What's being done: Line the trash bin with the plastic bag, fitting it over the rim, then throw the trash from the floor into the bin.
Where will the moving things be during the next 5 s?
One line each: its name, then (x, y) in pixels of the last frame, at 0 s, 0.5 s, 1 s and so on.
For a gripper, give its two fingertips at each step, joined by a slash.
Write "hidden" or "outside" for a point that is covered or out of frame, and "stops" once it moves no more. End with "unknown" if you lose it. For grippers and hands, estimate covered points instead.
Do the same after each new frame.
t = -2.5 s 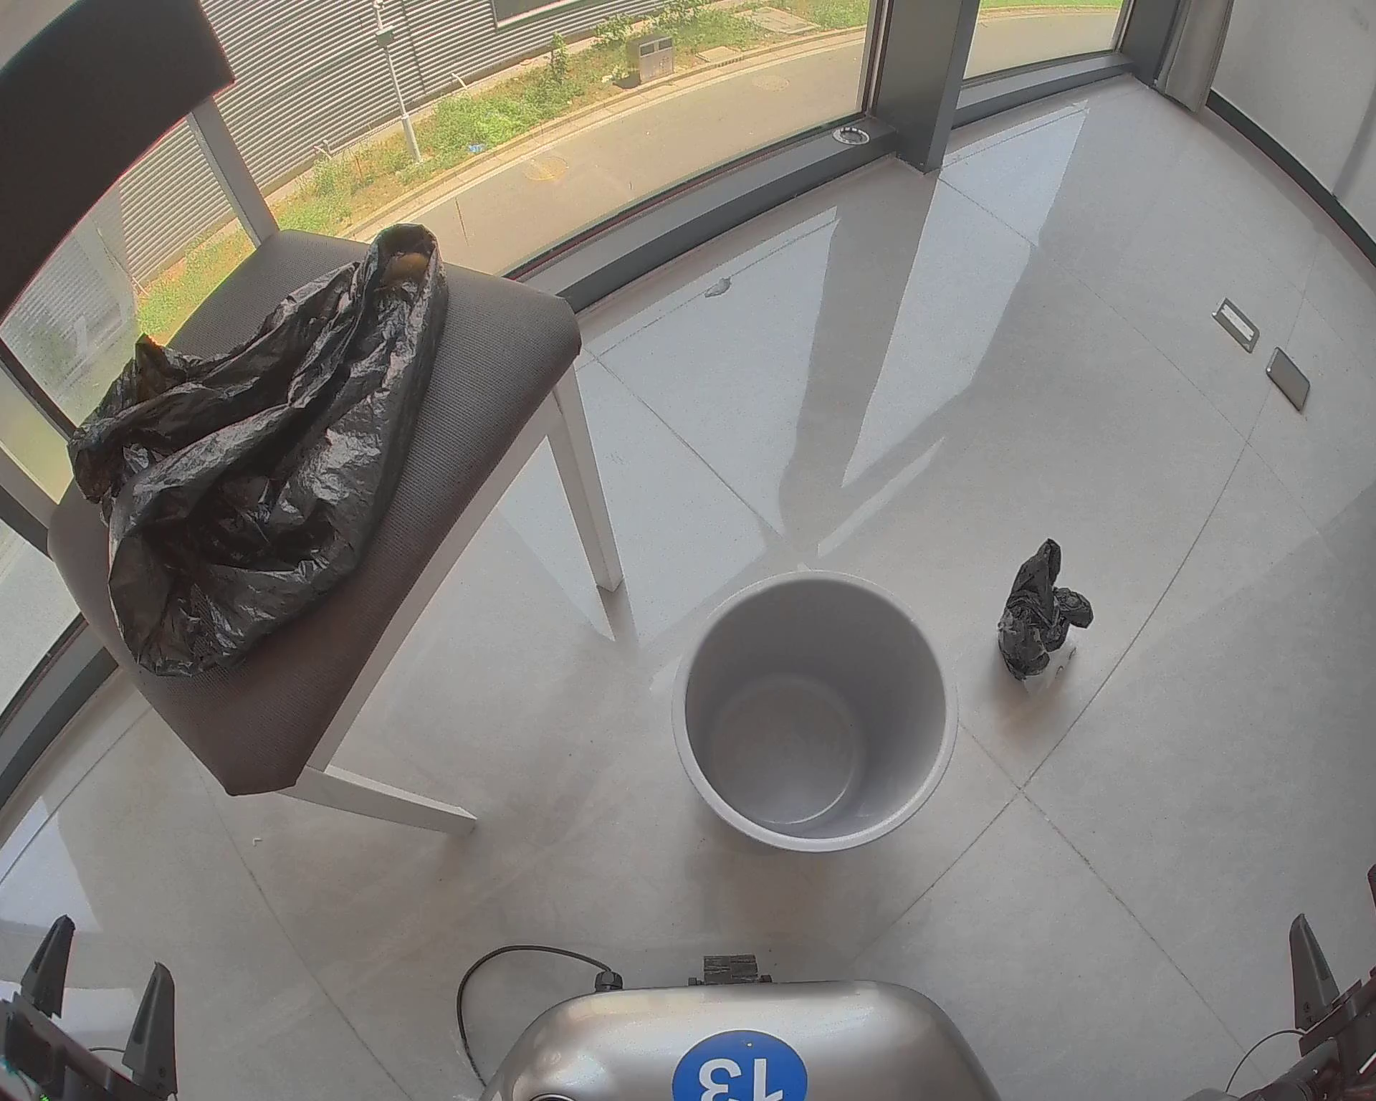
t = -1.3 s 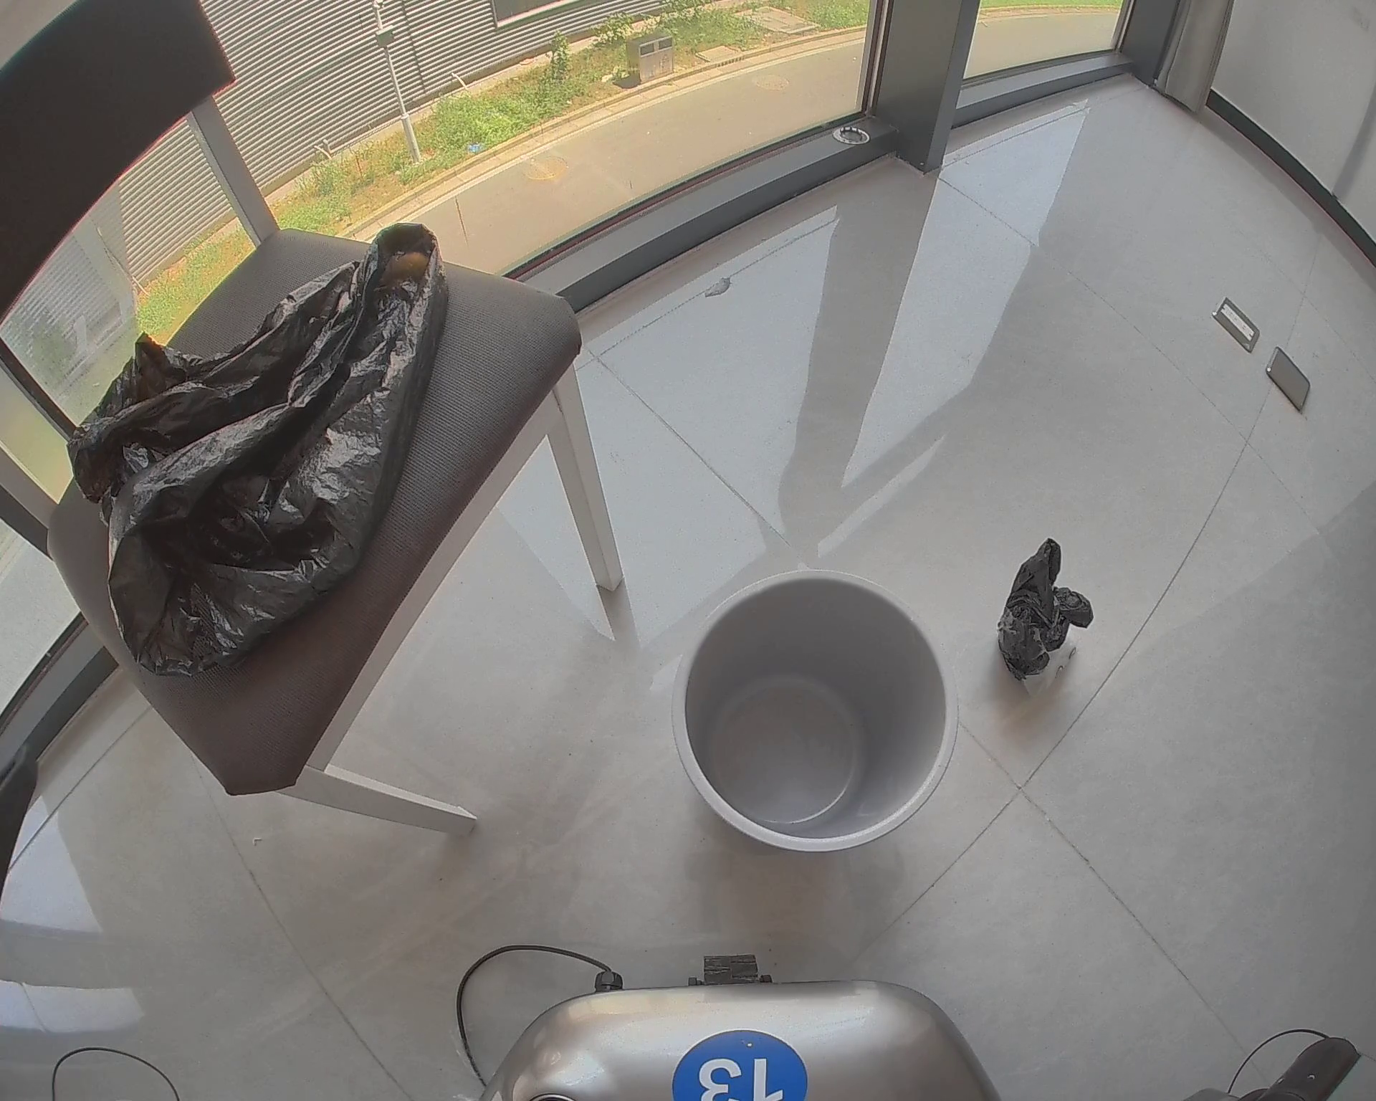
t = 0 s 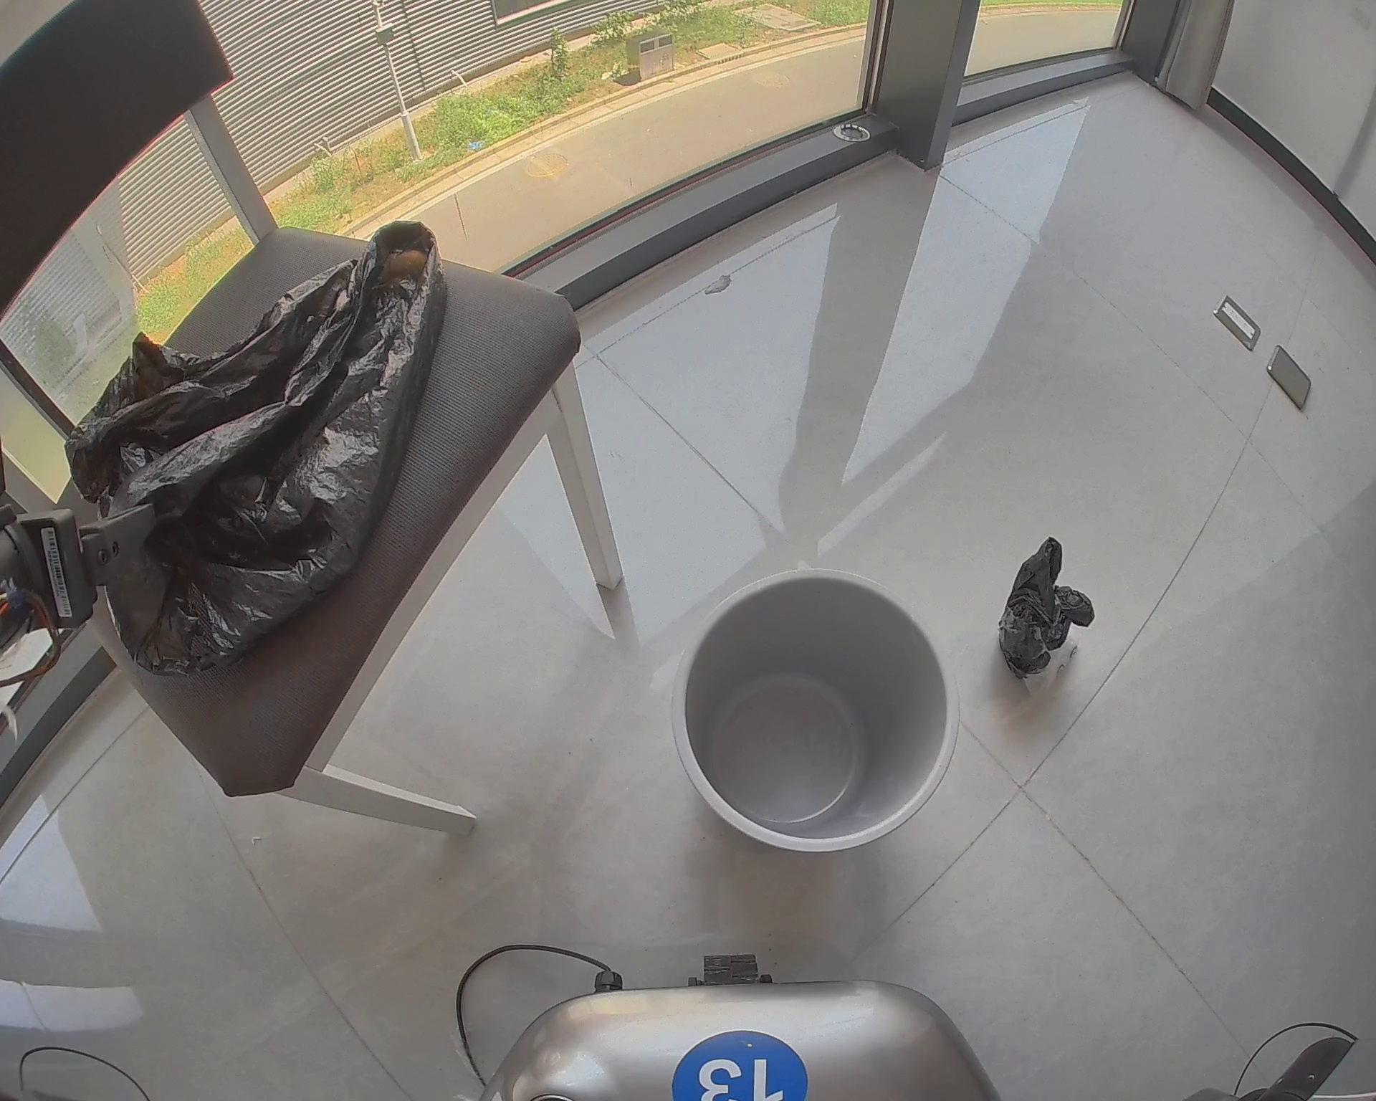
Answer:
black plastic bin bag: (264, 449) (264, 449) (264, 449) (264, 448) (264, 446) (282, 438) (353, 381) (463, 349) (534, 231) (662, 217) (712, 171)
robot's left gripper: (51, 528)/(151, 523) (66, 529)/(168, 530) (52, 567)/(155, 575) (66, 569)/(170, 578) (132, 558)/(149, 559) (171, 520)/(176, 520) (246, 344)/(252, 344) (377, 158)/(385, 157) outside outside outside
robot's right gripper: outside outside outside outside outside (1374, 481)/outside (1266, 414)/(1321, 418) (1125, 397)/(1201, 395) (1036, 472)/(1122, 447) (931, 444)/(1033, 422) (878, 384)/(986, 375)

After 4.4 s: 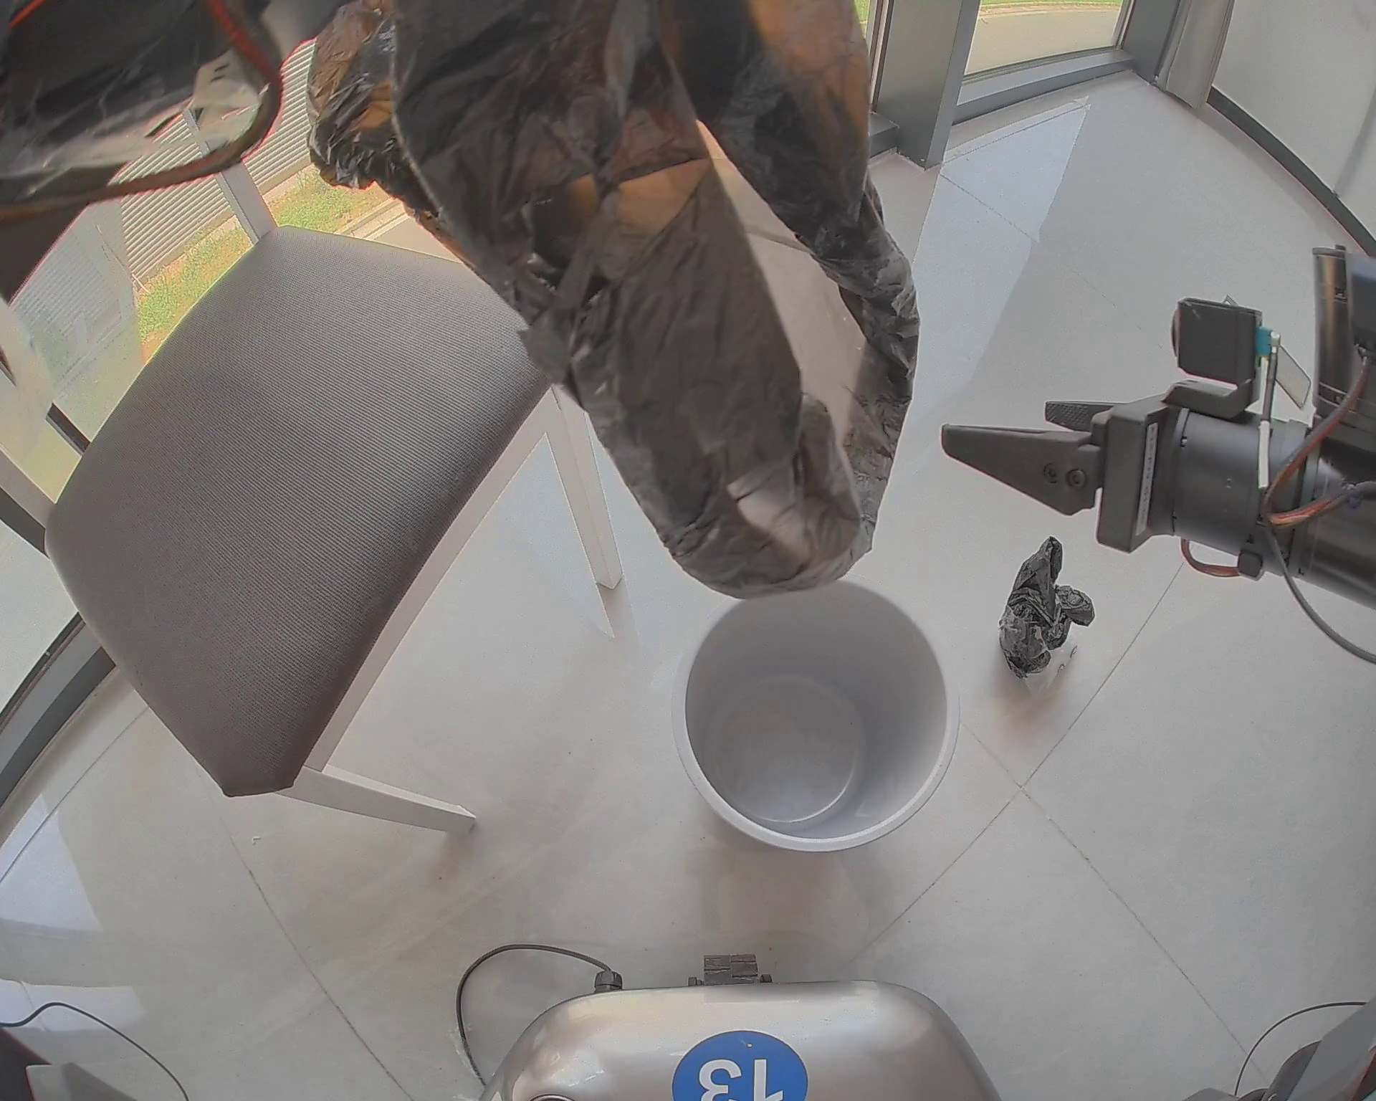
black plastic bin bag: (651, 228) (705, 172) (737, 165) (755, 153) (761, 178) (800, 356) (864, 656) (911, 722) (940, 772) (902, 759) (866, 738)
robot's left gripper: outside outside outside outside outside (774, 193)/(787, 192) (744, 531)/(754, 532) (795, 679)/(805, 680) (834, 722)/(842, 723) (838, 706)/(844, 706) (772, 675)/(778, 675)
robot's right gripper: (947, 431)/(1047, 411) (888, 407)/(995, 392) (863, 371)/(972, 367) (842, 320)/(950, 327) (888, 333)/(892, 333) (1008, 516)/(1012, 515) (1097, 612)/(1100, 611) (1157, 634)/(1158, 632) (1119, 713)/(1122, 711) (1043, 723)/(1046, 722) (1001, 674)/(1004, 673)

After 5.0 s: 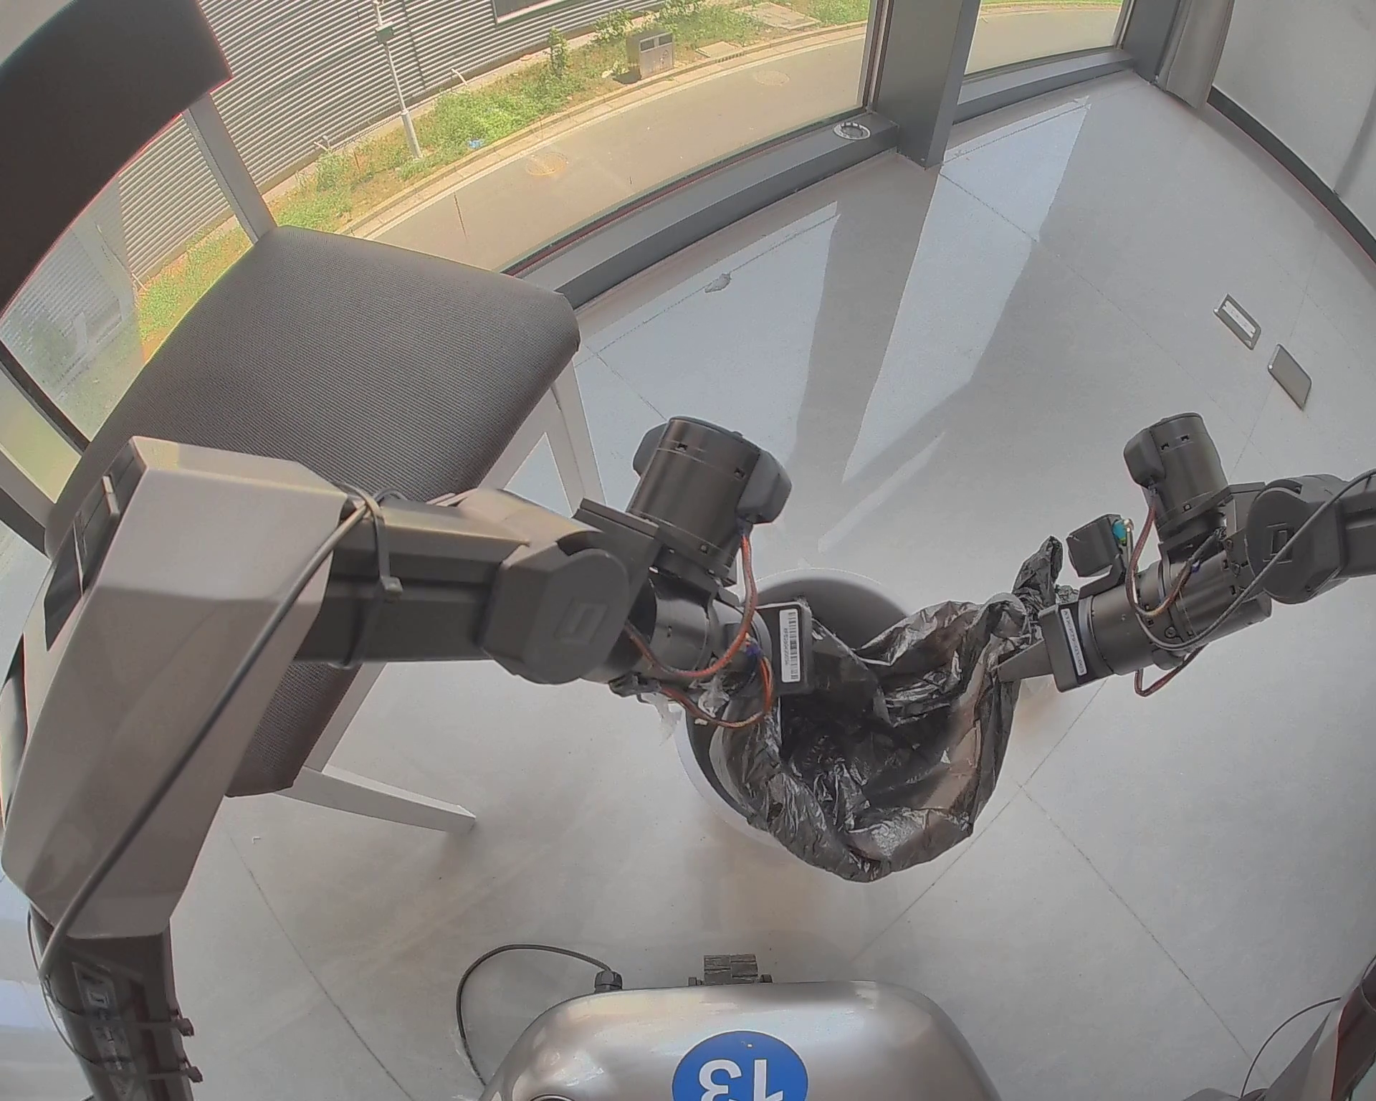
black plastic bin bag: (866, 738) (864, 750) (843, 759) (839, 733) (849, 727) (839, 772) (830, 770) (834, 750) (825, 753) stops
robot's left gripper: (772, 675)/(778, 675) (728, 716)/(735, 716) (703, 709)/(709, 710) (681, 654)/(687, 655) (679, 651)/(685, 652) (669, 704)/(675, 704) (650, 711)/(656, 712) (651, 691)/(657, 691) (650, 695)/(656, 696) (587, 687)/(695, 694) (592, 652)/(723, 658)
robot's right gripper: (1001, 674)/(1004, 673) (1038, 714)/(1040, 713) (1017, 741)/(1020, 740) (1014, 722)/(1016, 721) (1034, 704)/(1037, 703) (1023, 761)/(1026, 759) (1016, 762)/(1019, 760) (1026, 736)/(1029, 734) (992, 739)/(1055, 700) (954, 700)/(1015, 645) (853, 698)/(907, 612)

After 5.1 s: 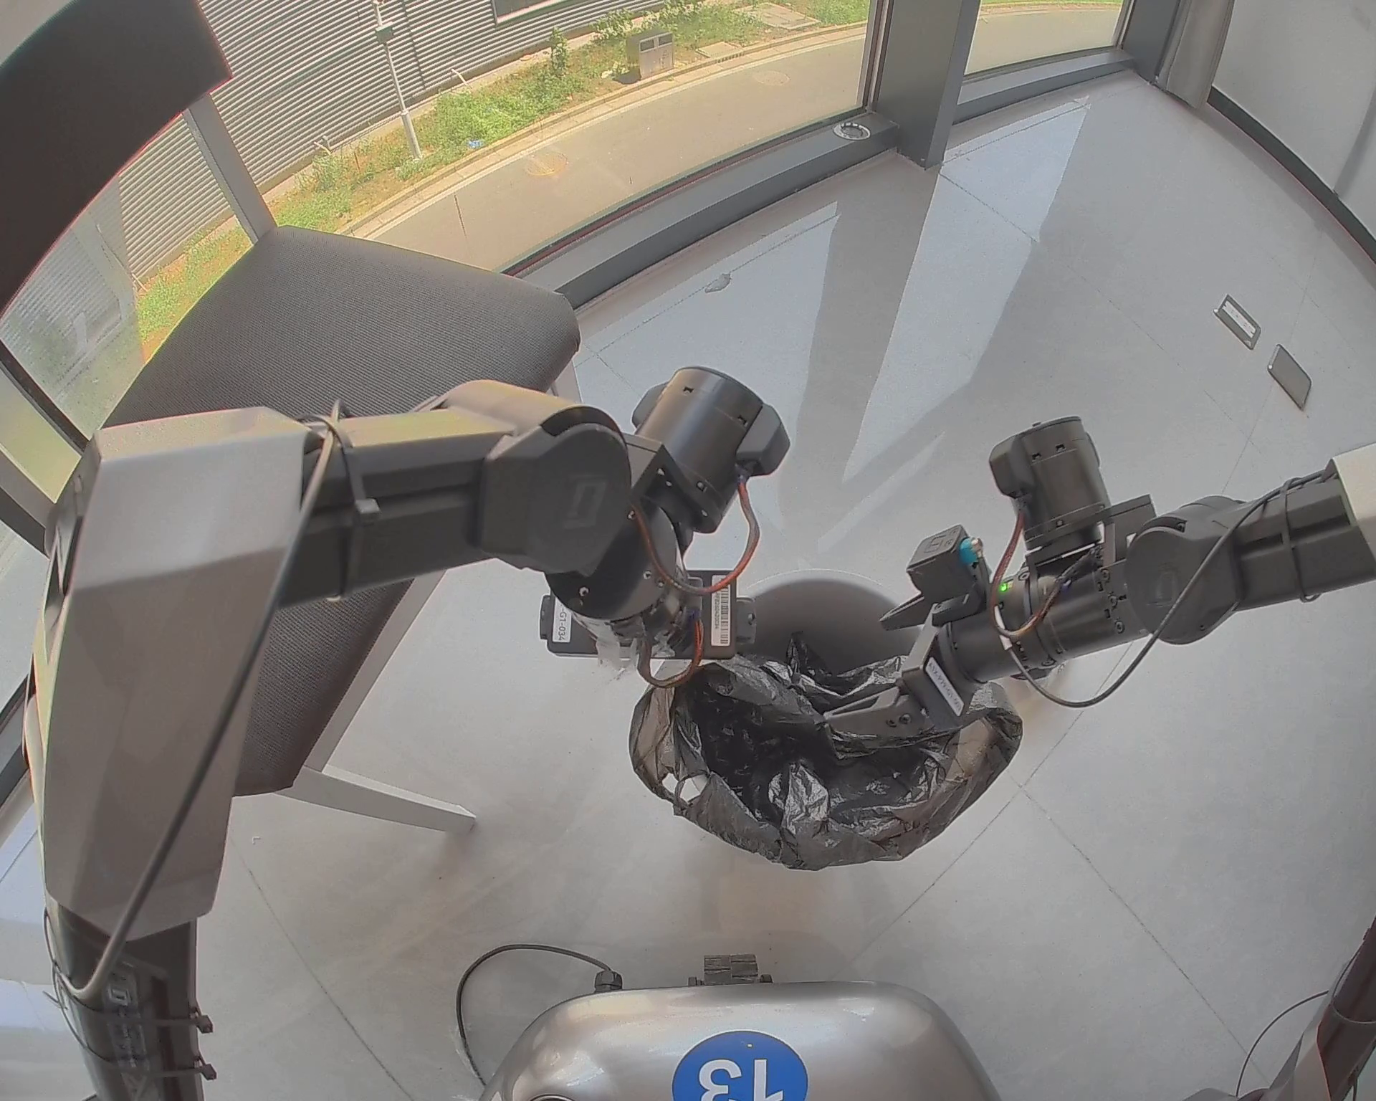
black plastic bin bag: (823, 753) (823, 753) (823, 753) (823, 753) (820, 756) (817, 759) (813, 740) (819, 714) (822, 706) (817, 717) (817, 720)
robot's left gripper: (594, 640)/(729, 644) (645, 561)/(795, 554) (651, 527)/(809, 516) (640, 491)/(805, 472) (643, 488)/(809, 468) (647, 478)/(813, 457) (653, 491)/(818, 471) (657, 497)/(822, 477) (658, 499)/(825, 477) (668, 507)/(834, 485) (671, 506)/(839, 485)
robot's right gripper: (832, 716)/(885, 627) (800, 760)/(850, 669) (792, 790)/(840, 700) (779, 794)/(827, 707) (760, 770)/(816, 689) (764, 744)/(770, 734) (766, 672)/(769, 669) (794, 593)/(797, 590) (811, 557)/(815, 553) (784, 569)/(854, 498) (786, 678)/(851, 595)

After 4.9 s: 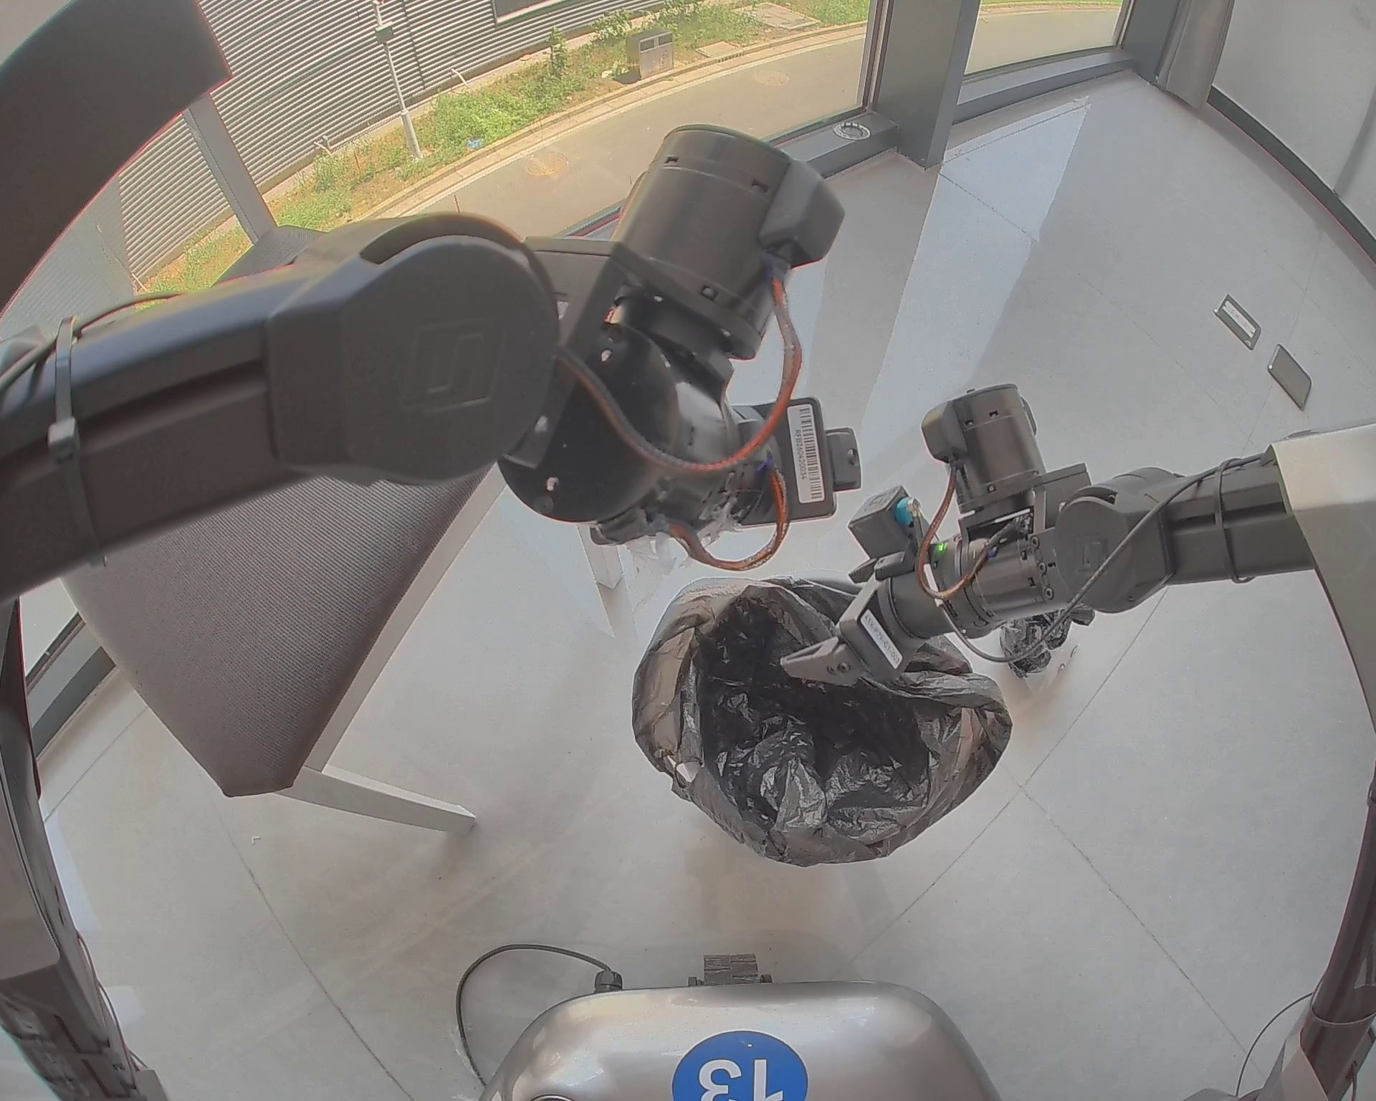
robot's right gripper: (787, 659)/(853, 579) (786, 705)/(849, 620) (783, 713)/(845, 627) (775, 726)/(834, 643) (788, 647)/(791, 643) (827, 516)/(829, 513) (847, 469)/(850, 466) (848, 502)/(852, 498) (859, 631)/(921, 550) (833, 687)/(893, 599) (823, 687)/(881, 604)

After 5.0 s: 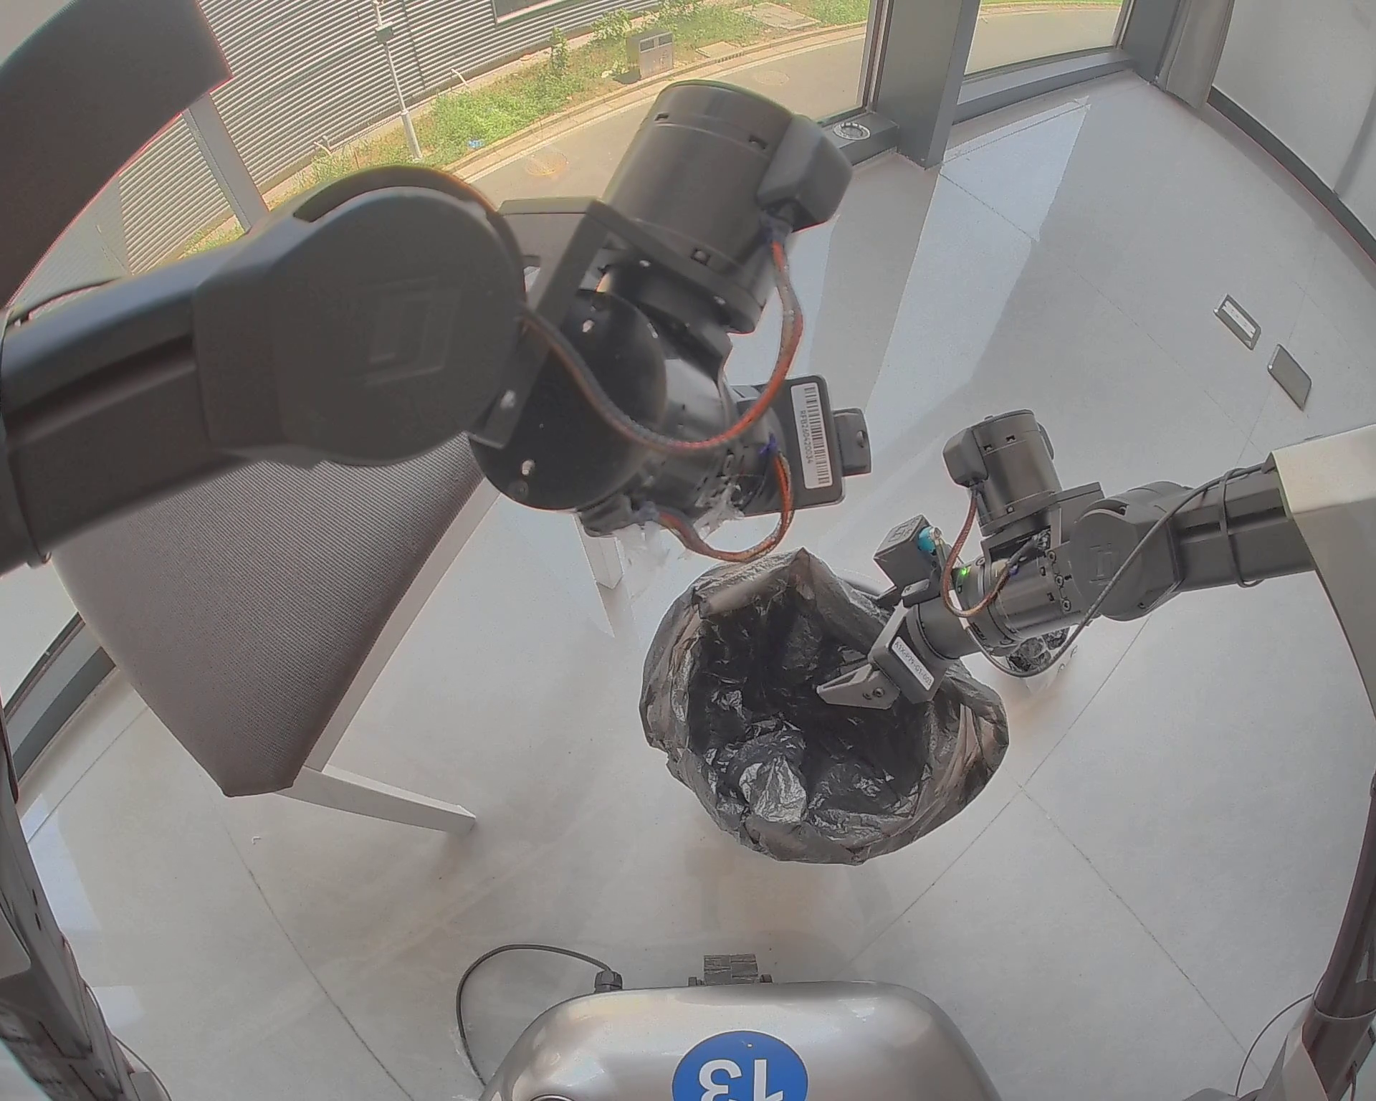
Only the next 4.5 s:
black plastic bin bag: (821, 710) (821, 710) (822, 710) (823, 711) (823, 712) (823, 712) (825, 709) (828, 692) (826, 682) (804, 701)
robot's left gripper: (671, 496)/(847, 472) (671, 499)/(847, 475) (668, 499)/(844, 475) (665, 498)/(843, 474) (666, 499)/(845, 474) (657, 494)/(837, 469) (655, 492)/(836, 467) (653, 495)/(834, 470) (637, 503)/(820, 479) (626, 521)/(811, 501)
robot's right gripper: (823, 687)/(881, 604) (861, 616)/(864, 612) (904, 535)/(907, 532) (902, 527)/(906, 524) (857, 579)/(922, 511) (817, 659)/(879, 581) (843, 629)/(852, 617) (875, 556)/(878, 553) (900, 516)/(903, 513) (845, 546)/(902, 496)

